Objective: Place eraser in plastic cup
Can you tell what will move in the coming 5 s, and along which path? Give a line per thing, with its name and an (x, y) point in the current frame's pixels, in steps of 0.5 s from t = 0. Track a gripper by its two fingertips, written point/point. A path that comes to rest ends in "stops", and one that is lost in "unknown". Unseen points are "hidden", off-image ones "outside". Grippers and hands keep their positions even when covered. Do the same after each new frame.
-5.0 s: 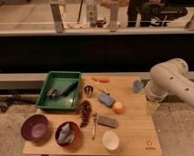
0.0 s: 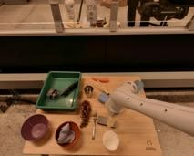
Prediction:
robot's right gripper: (107, 123)/(104, 102) (105, 123)/(102, 102) (103, 122)/(101, 104) (102, 118)/(101, 108) (102, 119)/(101, 108) (101, 118)/(101, 111) (102, 117)/(102, 113) (102, 117)/(102, 114) (102, 118)/(102, 115) (101, 119)/(102, 115) (101, 125)/(101, 108)

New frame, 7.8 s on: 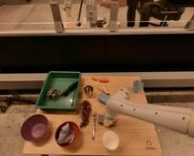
gray rectangular eraser: (107, 120) (107, 119) (108, 117) (108, 114) (108, 110) (107, 107) (106, 105) (105, 104) (105, 102) (104, 100) (103, 98)
robot's right gripper: (104, 120)/(104, 113) (104, 115)/(104, 114) (104, 113)/(104, 111) (104, 110)/(104, 108) (104, 106)/(104, 105) (103, 103)/(103, 102) (103, 100)/(103, 99) (103, 97)/(103, 96) (102, 96)/(102, 94) (101, 94)/(101, 93) (100, 92)/(100, 91)

